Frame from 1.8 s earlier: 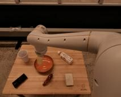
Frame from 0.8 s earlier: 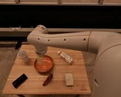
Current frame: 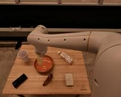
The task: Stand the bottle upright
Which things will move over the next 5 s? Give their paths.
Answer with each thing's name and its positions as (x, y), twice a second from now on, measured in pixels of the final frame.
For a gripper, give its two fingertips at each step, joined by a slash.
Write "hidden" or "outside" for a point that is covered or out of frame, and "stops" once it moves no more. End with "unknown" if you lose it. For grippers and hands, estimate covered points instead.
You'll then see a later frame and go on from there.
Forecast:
robot's right gripper: (46, 53)/(41, 66) (46, 53)/(41, 66) (45, 52)/(41, 66) (50, 51)/(45, 63) (57, 47)/(53, 56) (60, 48)/(55, 56) (62, 49)/(56, 56) (62, 49)/(57, 56) (62, 49)/(57, 57) (61, 50)/(57, 57) (62, 51)/(57, 58)

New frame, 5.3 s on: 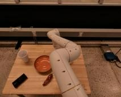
white labelled bottle: (66, 58) (66, 58) (66, 57) (66, 56) hidden hidden (61, 52) (60, 51) (59, 50) stops
robot's right gripper: (62, 51)/(57, 58) (62, 53)/(58, 58) (61, 55)/(60, 56) (59, 53)/(59, 54) (57, 52)/(57, 52) (56, 50)/(55, 50) (55, 48)/(54, 49) (54, 46)/(53, 47) (53, 46)/(53, 46) (54, 46)/(54, 46) (55, 46)/(55, 46)

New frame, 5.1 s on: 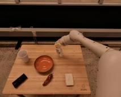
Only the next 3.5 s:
robot's right gripper: (56, 46)/(55, 46) (57, 46)/(57, 46) (58, 45)/(57, 47) (60, 43)/(56, 50) (61, 42)/(56, 51) (61, 42)/(57, 50) (62, 42)/(58, 51) (63, 42)/(59, 51)

